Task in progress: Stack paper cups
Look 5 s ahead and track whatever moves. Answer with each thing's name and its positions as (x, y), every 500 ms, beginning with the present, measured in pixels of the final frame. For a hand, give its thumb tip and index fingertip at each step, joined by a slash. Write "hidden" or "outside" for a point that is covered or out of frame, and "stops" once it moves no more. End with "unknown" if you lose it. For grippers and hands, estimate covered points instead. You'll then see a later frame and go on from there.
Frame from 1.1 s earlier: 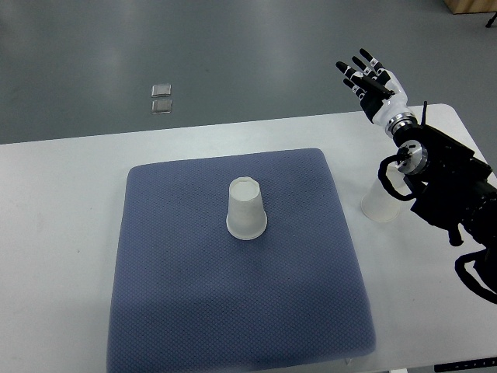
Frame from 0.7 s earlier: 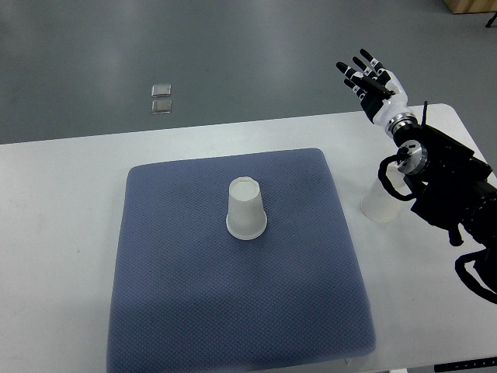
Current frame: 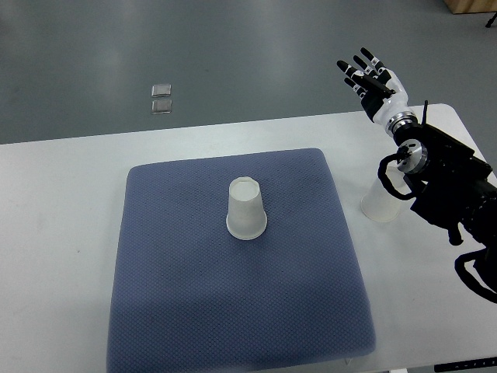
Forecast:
white paper cup: (384, 195) (384, 195) (384, 195) (384, 195) (384, 195) (384, 195) (384, 195) (384, 195) (386, 196) (381, 191) (370, 168)
black and white robot hand: (339, 63)/(363, 50) (321, 56)/(344, 38) (299, 49)/(321, 24) (266, 73)/(267, 21) (331, 142)/(297, 91) (410, 169)/(362, 134) (417, 194)/(370, 163) (412, 204)/(366, 172) (405, 200)/(373, 182) (396, 192)/(372, 178) (386, 169)/(360, 155)

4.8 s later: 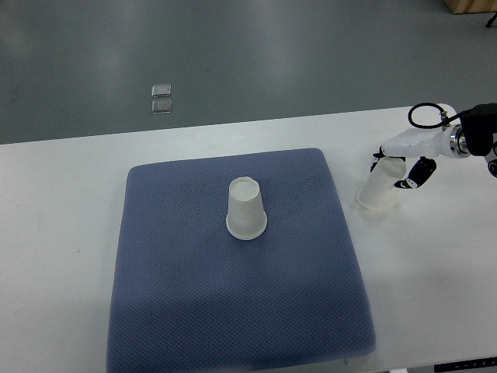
white paper cup: (381, 184) (355, 144) (270, 141) (247, 158) (250, 168) (248, 186) (246, 204) stops
black and white robot hand: (395, 185)/(371, 170) (372, 145)/(343, 132) (288, 136)/(253, 128) (262, 152)/(229, 145) (267, 161)/(231, 152) (271, 168)/(222, 154) (276, 175)/(213, 156) (276, 133)/(242, 97) (276, 90)/(272, 38) (296, 70)/(312, 38) (311, 69)/(334, 56)

